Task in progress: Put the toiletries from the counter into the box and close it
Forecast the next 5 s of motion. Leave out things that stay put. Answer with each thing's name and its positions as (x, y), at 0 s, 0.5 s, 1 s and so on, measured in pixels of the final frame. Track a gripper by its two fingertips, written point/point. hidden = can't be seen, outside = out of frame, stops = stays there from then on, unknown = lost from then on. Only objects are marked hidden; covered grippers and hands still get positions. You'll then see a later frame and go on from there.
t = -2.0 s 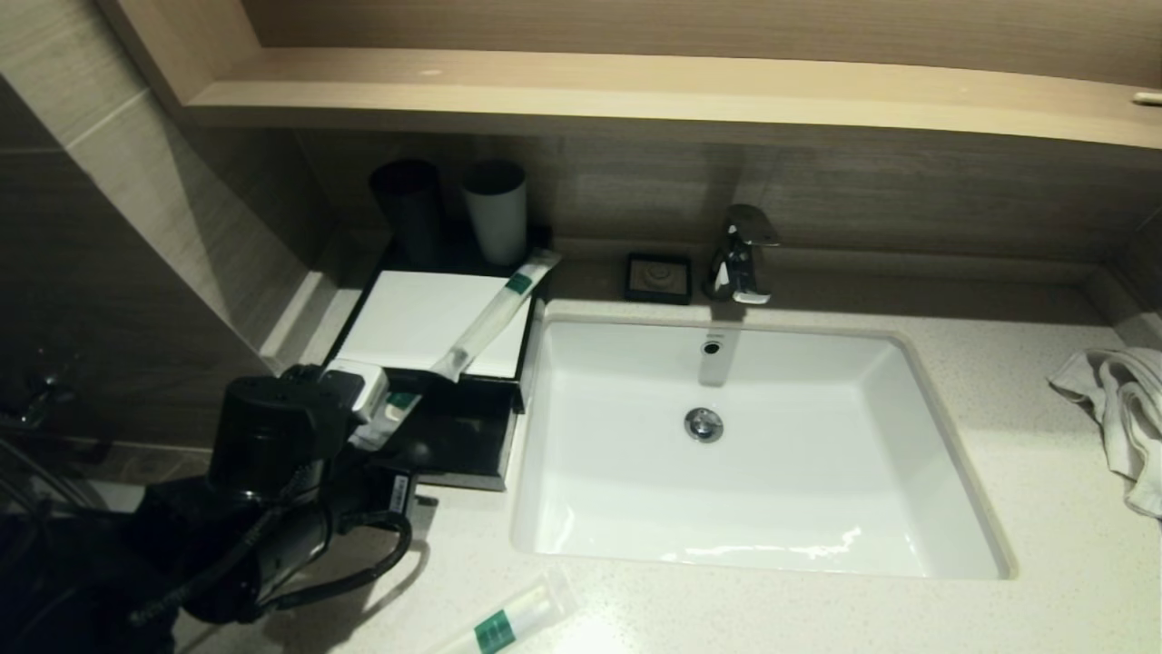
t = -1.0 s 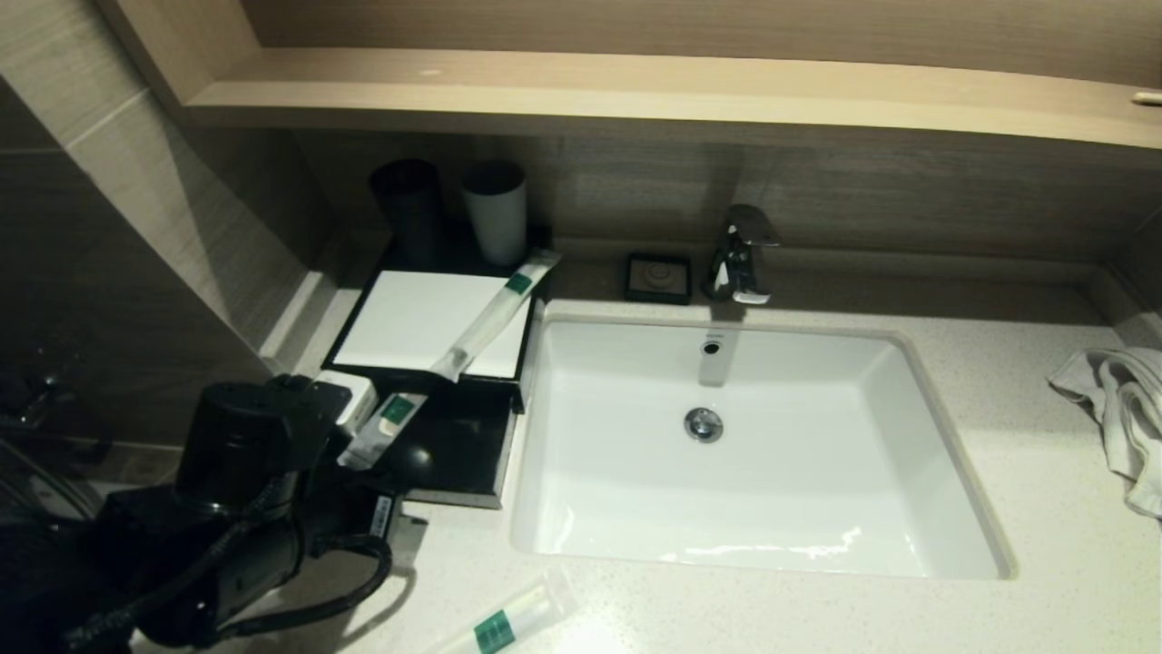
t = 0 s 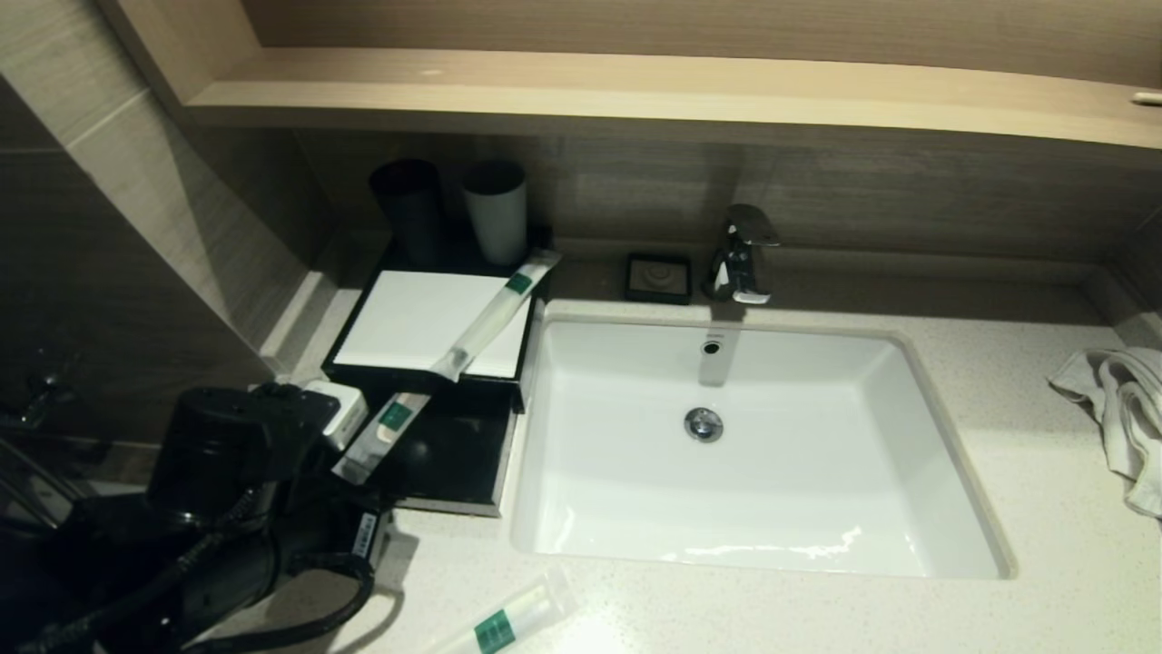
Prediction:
robot's left gripper: (367, 489)/(369, 490) (365, 476)/(368, 476) (379, 423)/(382, 424) (425, 371)/(427, 371) (440, 354)/(442, 354) (429, 343)/(432, 344) (438, 340)/(440, 341) (442, 343)/(444, 344) (440, 340)/(445, 342) (418, 331)/(471, 347) (414, 337)/(486, 360)

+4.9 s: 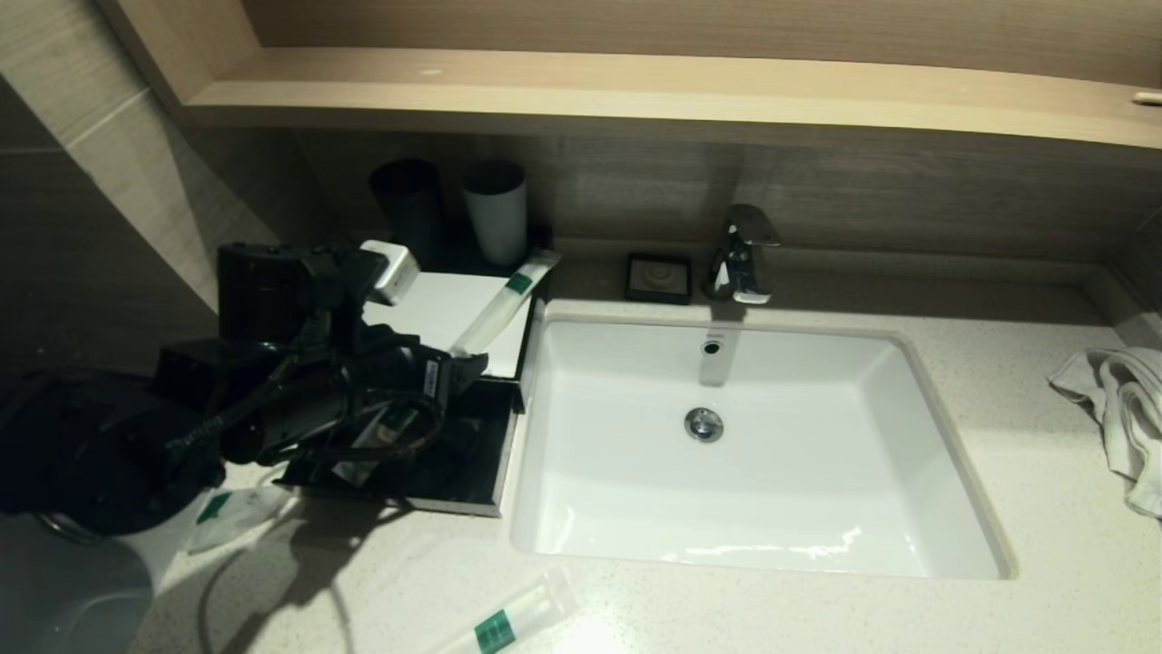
robot's left gripper: (414, 337)/(485, 359) (412, 339)/(490, 364) (413, 341)/(494, 368) (419, 339)/(499, 368) (420, 341)/(500, 370) (421, 342)/(501, 371) (421, 342)/(501, 372) (440, 349)/(481, 365) (459, 356)/(461, 356) (457, 349)/(459, 350) (449, 332)/(451, 333)

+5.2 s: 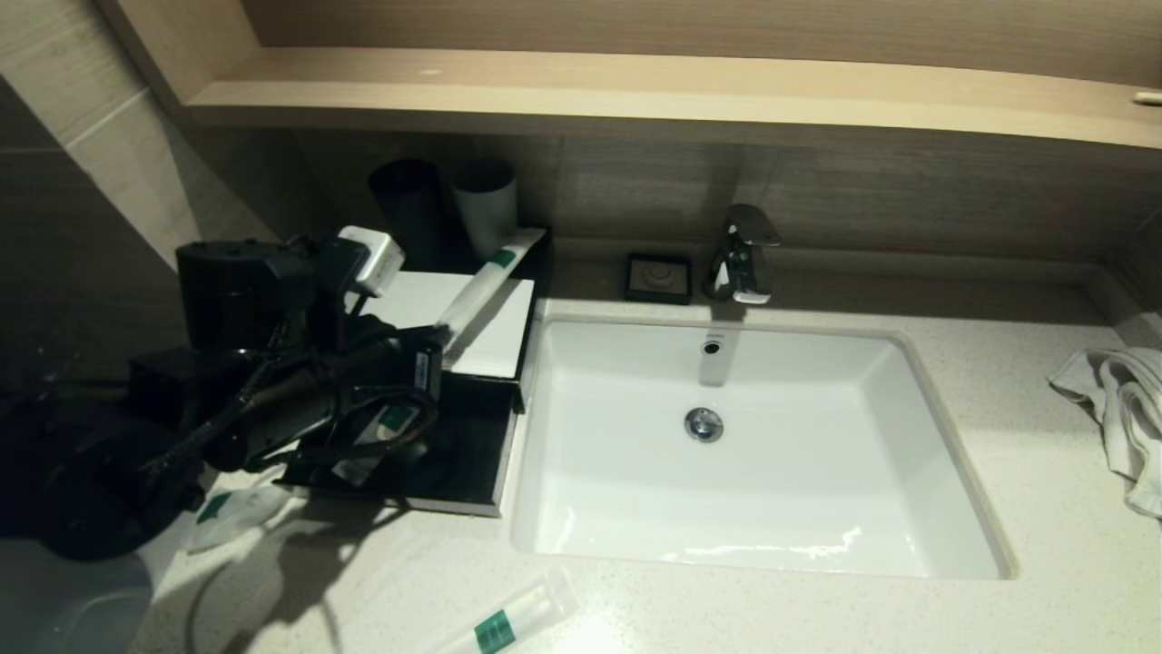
long toothbrush packet with green label: (479, 292) (423, 298) (367, 305) (311, 375) (278, 430) (272, 457) (300, 466) (321, 448) (340, 434) (360, 421) (372, 414)
robot's left gripper: (441, 330)/(443, 330) (380, 329)/(382, 330) (307, 348)/(310, 349) (231, 428)/(234, 428) (176, 491)/(179, 492) (174, 517)/(177, 518) (209, 518)/(212, 519) (246, 491)/(248, 492) (277, 470)/(280, 471) (304, 459)/(306, 460) (320, 450)/(323, 451)

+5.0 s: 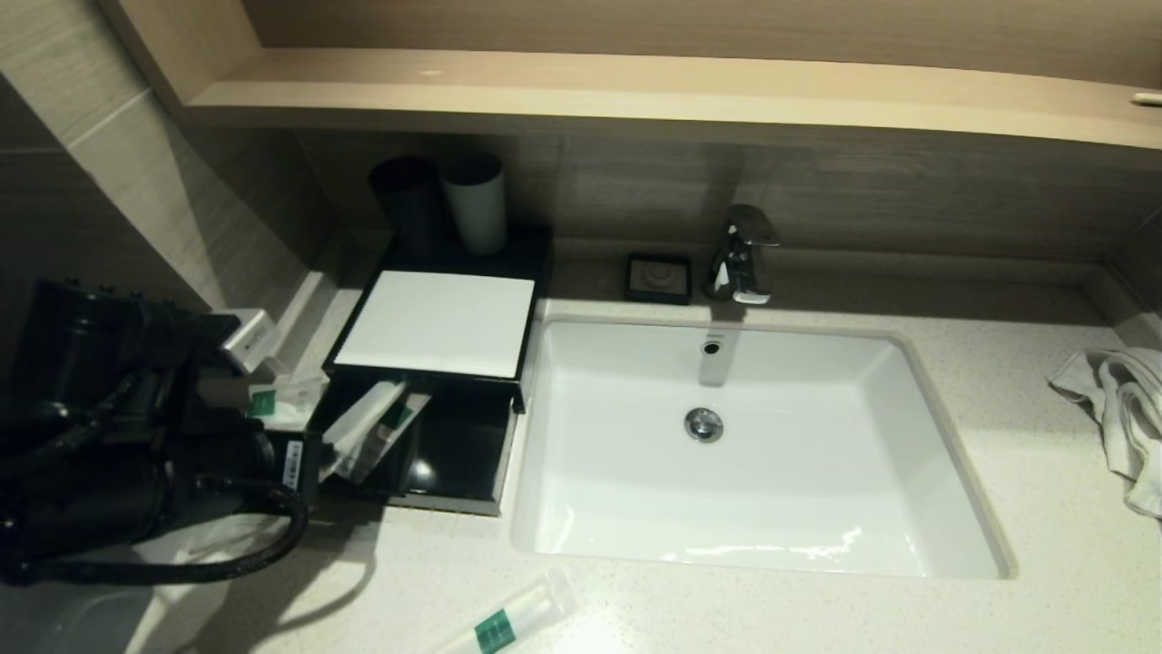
long toothbrush packet with green label: (372, 414) (381, 408) (390, 405) (400, 403) (405, 403) (412, 405) stops
robot's left gripper: (320, 450)/(323, 451) (333, 452)/(336, 452) (356, 440)/(358, 440) (372, 435)/(375, 435) (382, 430)/(384, 430) (395, 436)/(397, 436) (403, 431)/(406, 431) (393, 430)/(419, 430) (367, 420)/(435, 420) (335, 395)/(424, 393) (295, 382)/(395, 378)

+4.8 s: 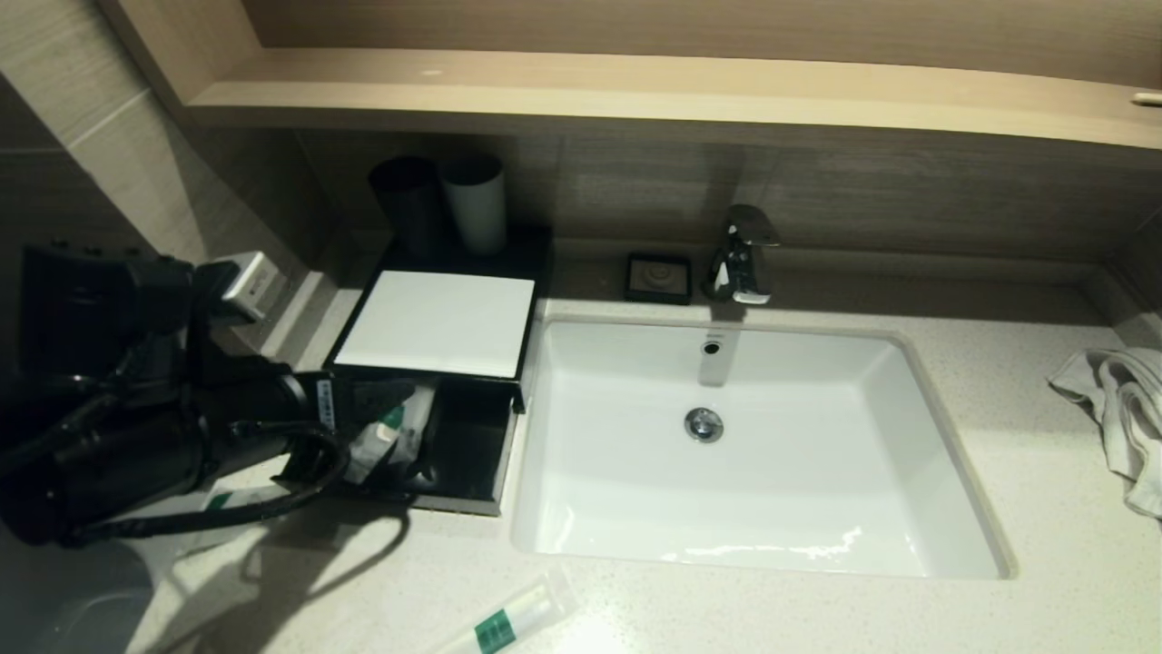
robot's left gripper: (312, 388)/(408, 385) (266, 379)/(372, 373) (246, 394)/(355, 394) (234, 417)/(315, 426) (242, 473)/(245, 474) (222, 627)/(225, 630) outside outside outside outside outside

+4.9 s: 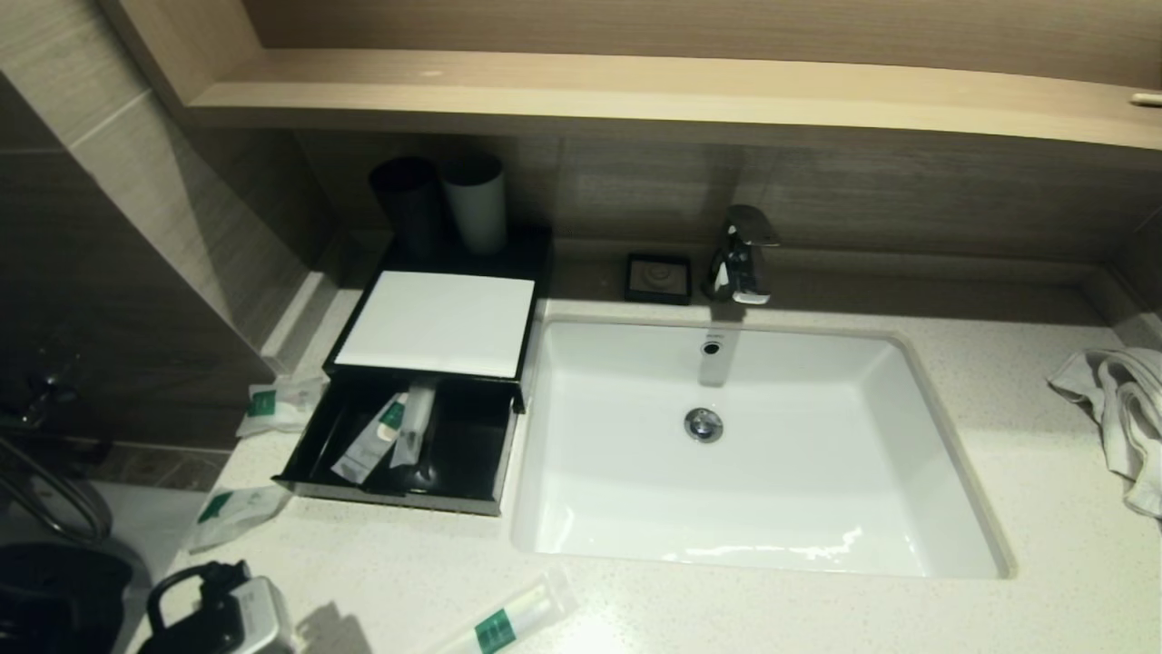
robot's left gripper: outside outside outside outside outside outside (332, 627)/outside (340, 617)/outside (369, 593)/outside (380, 601)/outside (381, 608)/outside

